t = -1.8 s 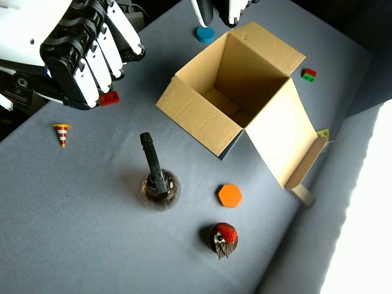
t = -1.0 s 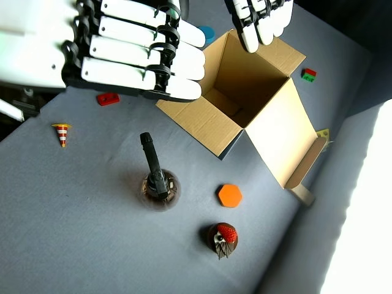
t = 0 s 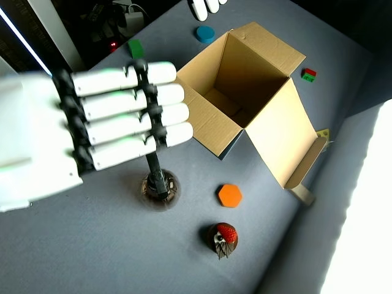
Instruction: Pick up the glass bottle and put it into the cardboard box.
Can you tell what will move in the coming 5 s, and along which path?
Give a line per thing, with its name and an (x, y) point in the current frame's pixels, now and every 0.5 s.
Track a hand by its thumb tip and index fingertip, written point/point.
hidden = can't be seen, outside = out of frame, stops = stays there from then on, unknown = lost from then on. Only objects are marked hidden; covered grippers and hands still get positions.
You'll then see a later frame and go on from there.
glass spray bottle with black nozzle: (157, 180) hidden hidden hidden (157, 180) (157, 180) (157, 179) (156, 179) (154, 178) (152, 178) (147, 181)
left robot hand: (101, 104)/(175, 72) (98, 159)/(202, 119) (110, 168)/(205, 136) (121, 176)/(208, 153) (131, 182)/(210, 166) (133, 181)/(210, 165) (136, 180)/(211, 164) (136, 180)/(210, 164) (136, 182)/(206, 166) (138, 185)/(189, 171) (129, 195)/(179, 176)
right robot hand: (135, 0)/(203, 20) (119, 0)/(188, 12) (111, 15)/(175, 31) (102, 29)/(162, 49) (99, 42)/(155, 65) (115, 47)/(171, 66) (129, 52)/(183, 67) (130, 56)/(184, 69) (130, 56)/(183, 70) (128, 55)/(181, 70) (127, 55)/(180, 70)

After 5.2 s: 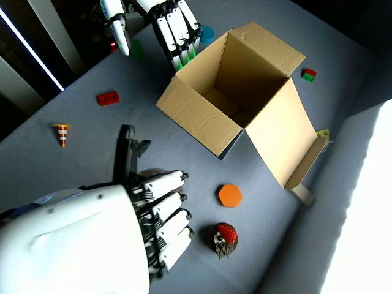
glass spray bottle with black nozzle: (143, 183) hidden hidden (212, 77) (228, 64) (228, 68) (228, 72) (227, 76) (228, 75) stops
left robot hand: (119, 202)/(179, 178) (124, 151)/(194, 128) (136, 95)/(213, 75) (199, 28)/(255, 19) (219, 29)/(267, 25) (213, 36)/(252, 34) (211, 42)/(246, 41) (209, 48)/(245, 45) (204, 43)/(262, 36) (184, 45)/(255, 31) (132, 108)/(209, 114)
right robot hand: (127, 55)/(180, 70) (128, 54)/(181, 69) (129, 54)/(183, 69) (129, 54)/(183, 69) (129, 54)/(182, 69) (129, 55)/(182, 69) (129, 57)/(180, 69) (127, 59)/(178, 70) (127, 59)/(177, 70) (121, 53)/(175, 68) (115, 43)/(173, 63)

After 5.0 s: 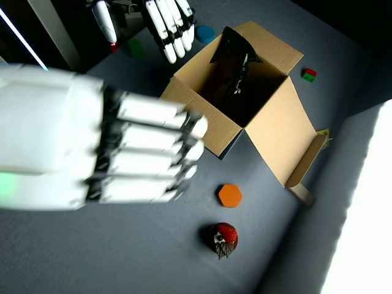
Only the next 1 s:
left robot hand: (126, 116)/(203, 126) (102, 85)/(137, 133) (101, 96)/(107, 120)
right robot hand: (114, 42)/(173, 62) (104, 24)/(165, 50) (126, 21)/(153, 22)

